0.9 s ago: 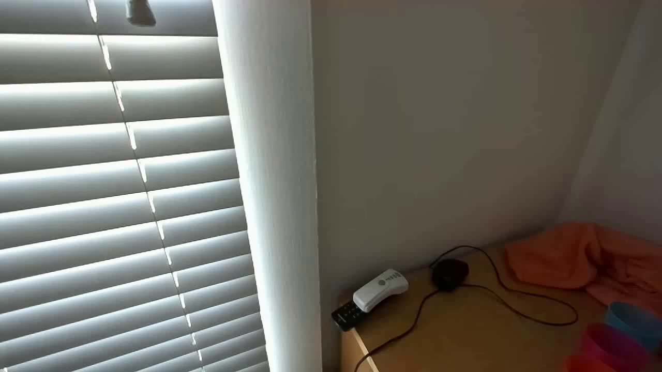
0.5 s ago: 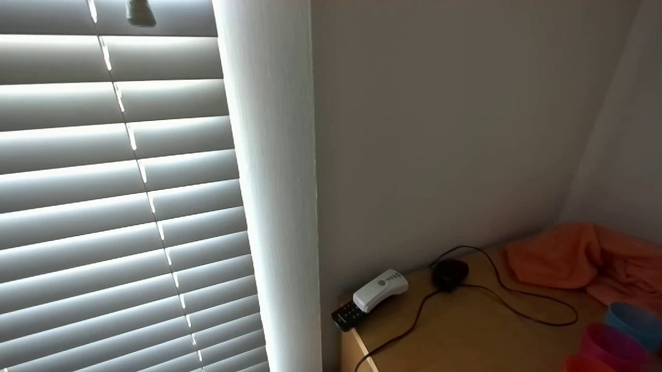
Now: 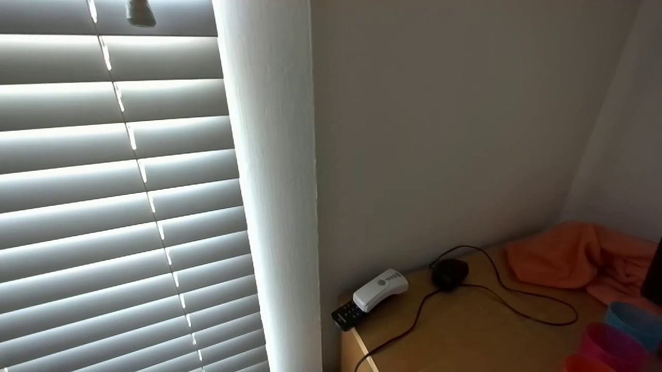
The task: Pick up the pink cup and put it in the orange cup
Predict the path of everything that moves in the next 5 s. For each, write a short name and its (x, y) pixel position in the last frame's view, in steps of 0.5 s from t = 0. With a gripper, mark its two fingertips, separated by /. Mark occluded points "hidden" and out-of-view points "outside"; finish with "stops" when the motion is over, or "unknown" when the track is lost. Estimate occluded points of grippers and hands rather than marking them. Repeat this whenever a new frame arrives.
pink cup: (613, 352) (613, 352) (613, 352) (613, 352) (613, 352) (613, 352) (613, 352) (612, 352) (616, 345) (628, 333) (647, 335)
black robot gripper: outside (656, 305)/(661, 338) (644, 300)/(661, 334) (618, 299)/(658, 333) (584, 299)/(652, 336) (566, 305)/(640, 339) (568, 316)/(618, 342) (577, 327)/(597, 337) (588, 323)/(596, 326) (600, 308)/(609, 311) (622, 309)/(632, 311)

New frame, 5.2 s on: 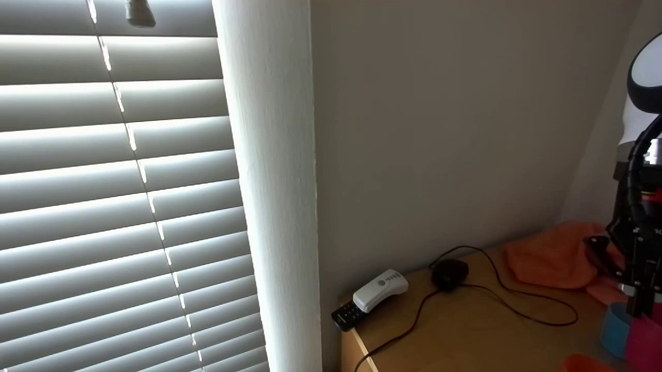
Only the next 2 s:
pink cup: (658, 342) (658, 357) (634, 356) (614, 360) (597, 367)
black robot gripper: (634, 315)/(644, 317) (632, 332)/(642, 334) (610, 331)/(620, 334) (594, 333)/(610, 338) (583, 336)/(606, 345)

